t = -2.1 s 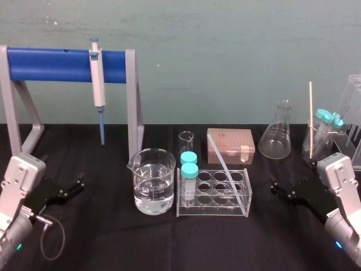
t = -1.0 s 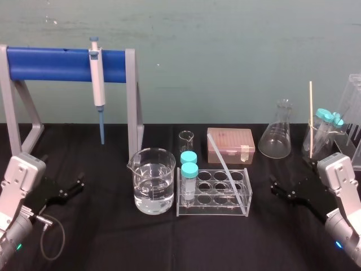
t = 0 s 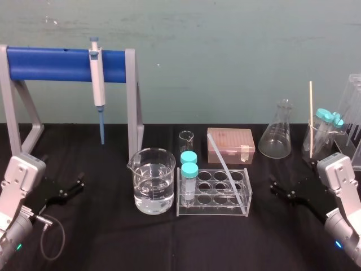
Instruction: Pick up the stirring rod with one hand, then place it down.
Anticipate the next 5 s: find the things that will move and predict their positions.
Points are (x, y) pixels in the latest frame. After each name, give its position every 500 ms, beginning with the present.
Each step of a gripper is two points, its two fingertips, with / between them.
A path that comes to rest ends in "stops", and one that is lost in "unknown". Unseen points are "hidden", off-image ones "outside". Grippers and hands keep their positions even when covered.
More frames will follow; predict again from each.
robot's right gripper: (270, 174)/(300, 158) (243, 167)/(271, 146) (222, 158)/(246, 134) (213, 149)/(236, 126) (208, 145)/(228, 125) (205, 150)/(223, 133) (205, 154)/(223, 137) (205, 153)/(223, 137) (208, 150)/(219, 140) (215, 147)/(217, 145) (215, 147)/(217, 145)

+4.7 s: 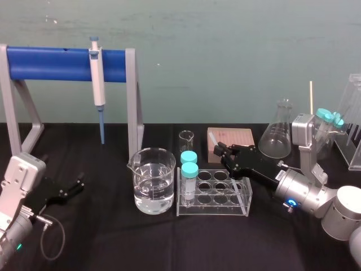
translucent white stirring rod: (228, 173) (228, 171) (235, 142) (246, 126) (257, 128) (261, 134) stops
robot's right gripper: (215, 147)/(217, 145) (215, 145)/(217, 143) (222, 118)/(224, 117) (240, 96)/(242, 94) (254, 103)/(257, 102) (258, 109)/(261, 108) stops

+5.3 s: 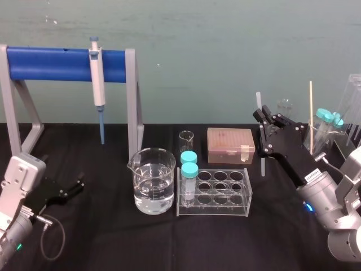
translucent white stirring rod: (261, 134) (260, 134) (260, 134) (253, 136) (244, 141) (239, 147) (235, 153) (233, 158) (231, 162) (230, 163) (228, 173)
robot's right gripper: (258, 109)/(261, 107) (258, 109)/(261, 107) (258, 109)/(261, 107) (250, 110)/(252, 108) (243, 115)/(245, 114) (238, 121)/(240, 120) (232, 127)/(234, 126) (228, 133)/(230, 132) (228, 134)/(230, 133) (225, 134)/(231, 130) (218, 136)/(236, 127)

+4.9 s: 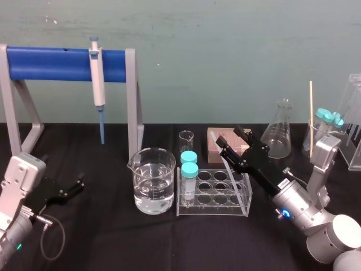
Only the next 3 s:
robot's right gripper: (219, 136)/(235, 127) (216, 139)/(239, 126) (229, 128)/(255, 116) (266, 112)/(296, 108) (279, 141)/(308, 144) (279, 146)/(307, 151) (279, 146)/(307, 151)

